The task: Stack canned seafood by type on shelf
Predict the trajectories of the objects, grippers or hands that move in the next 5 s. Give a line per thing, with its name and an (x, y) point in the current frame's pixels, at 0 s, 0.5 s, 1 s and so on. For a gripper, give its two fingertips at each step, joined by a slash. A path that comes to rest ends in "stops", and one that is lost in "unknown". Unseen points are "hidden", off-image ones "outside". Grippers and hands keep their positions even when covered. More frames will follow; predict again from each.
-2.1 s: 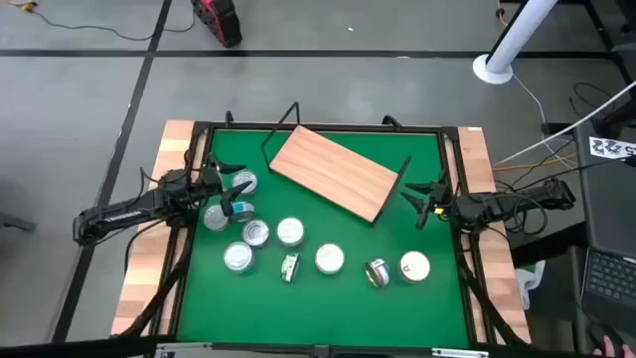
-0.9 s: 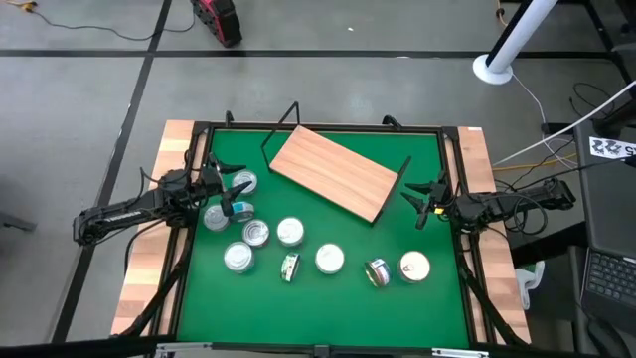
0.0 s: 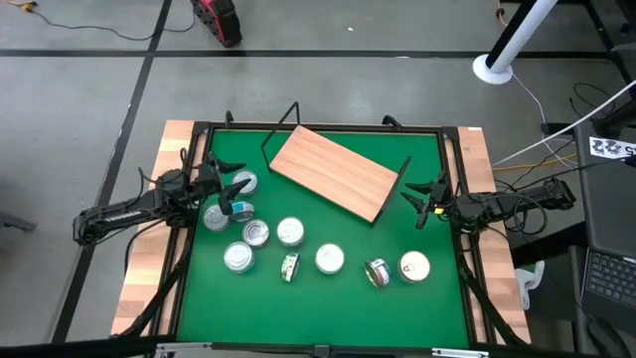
blue-label seafood can: (240, 212) (240, 212) (240, 212) (240, 212) (240, 212) (240, 212) (248, 209) (273, 191) (305, 176) (319, 172) (323, 169)
robot's left gripper: (246, 165)/(251, 179) (242, 161)/(246, 176) (247, 176)/(250, 191) (243, 198)/(246, 212) (237, 200)/(240, 214) (237, 203)/(240, 216) (242, 205)/(244, 212) (267, 184)/(271, 190) (296, 175)/(301, 175) (320, 175)/(323, 171) (318, 172)/(321, 167)

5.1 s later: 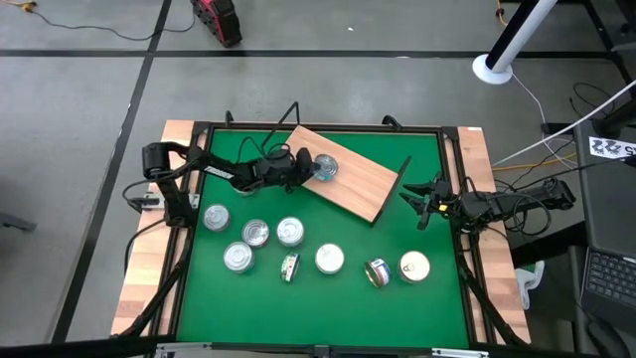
robot's left gripper: (317, 173)/(321, 167) (317, 178)/(323, 170) (314, 171)/(320, 161) (312, 172)/(317, 161) (314, 174)/(319, 165) (320, 181)/(324, 178) (315, 208)/(315, 215) (298, 239)/(302, 247) (286, 250)/(291, 256) (278, 252)/(289, 259) (281, 262)/(294, 270)

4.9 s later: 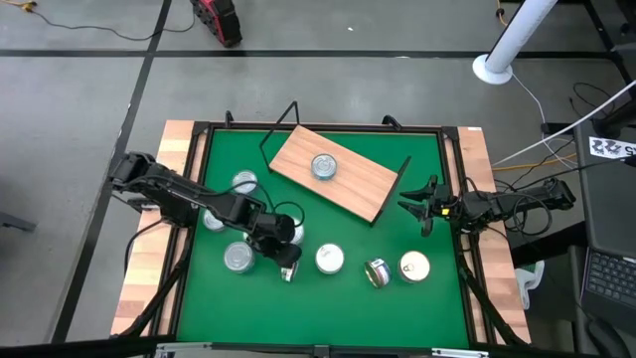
green-label seafood can: (290, 267) (291, 268) (293, 268) (298, 264) (302, 261) (312, 222) (307, 193) (298, 188) (292, 194) (296, 200) (298, 187)
robot's left gripper: (279, 261)/(292, 269) (282, 264)/(295, 272) (284, 266)/(298, 273) (284, 267)/(293, 272) (297, 261)/(303, 264) (309, 220)/(315, 222) (299, 197)/(305, 198) (293, 187)/(299, 187) (285, 196)/(291, 197) (292, 215)/(298, 215) (295, 195)/(299, 192)

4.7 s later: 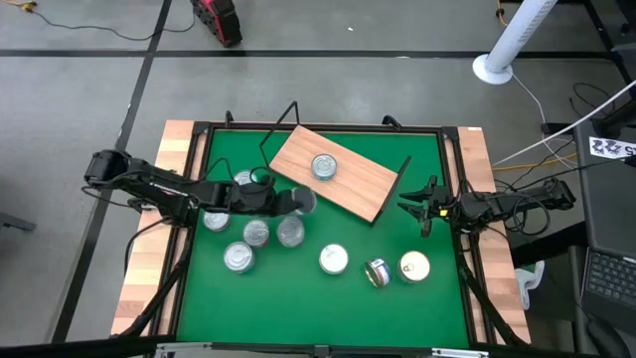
green-label seafood can: (303, 200) (295, 179) (294, 172) (291, 168) (289, 164) (289, 162) (291, 164) stops
robot's left gripper: (299, 206)/(303, 205) (293, 186)/(298, 183) (295, 175)/(299, 171) (292, 177)/(297, 172) (290, 172)/(295, 167) (292, 173)/(297, 168) (292, 174)/(297, 169) (292, 173)/(297, 170) (294, 169)/(300, 165) stops

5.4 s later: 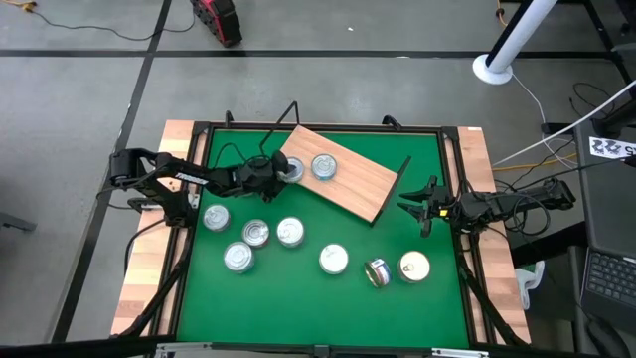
robot's left gripper: (290, 181)/(297, 168) (290, 178)/(295, 163) (293, 182)/(297, 166) (297, 193)/(303, 177) (302, 199)/(309, 194) (301, 219)/(305, 223) (289, 216)/(294, 223) (274, 213)/(282, 221) stops

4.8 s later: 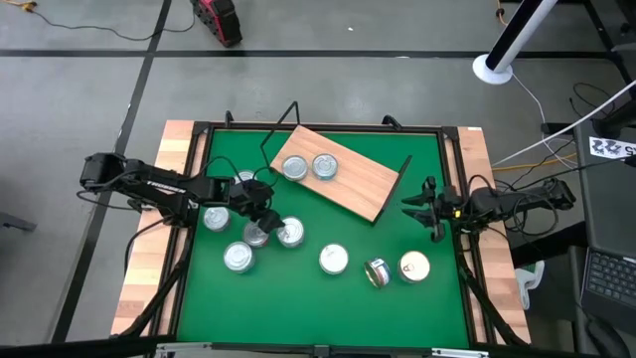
silver pull-tab can: (290, 231) (290, 231) (291, 231) (294, 229) (301, 224) (308, 218) (314, 199) (320, 180) (325, 168) (325, 163) (321, 157)
robot's left gripper: (276, 217)/(285, 226) (276, 219)/(286, 227) (280, 223)/(285, 227) (284, 226)/(284, 226) (286, 226)/(286, 226) (298, 215)/(298, 215) (305, 195)/(305, 195) (305, 173)/(305, 173) (318, 173)/(318, 173) (313, 166)/(313, 166) (311, 163)/(311, 163)

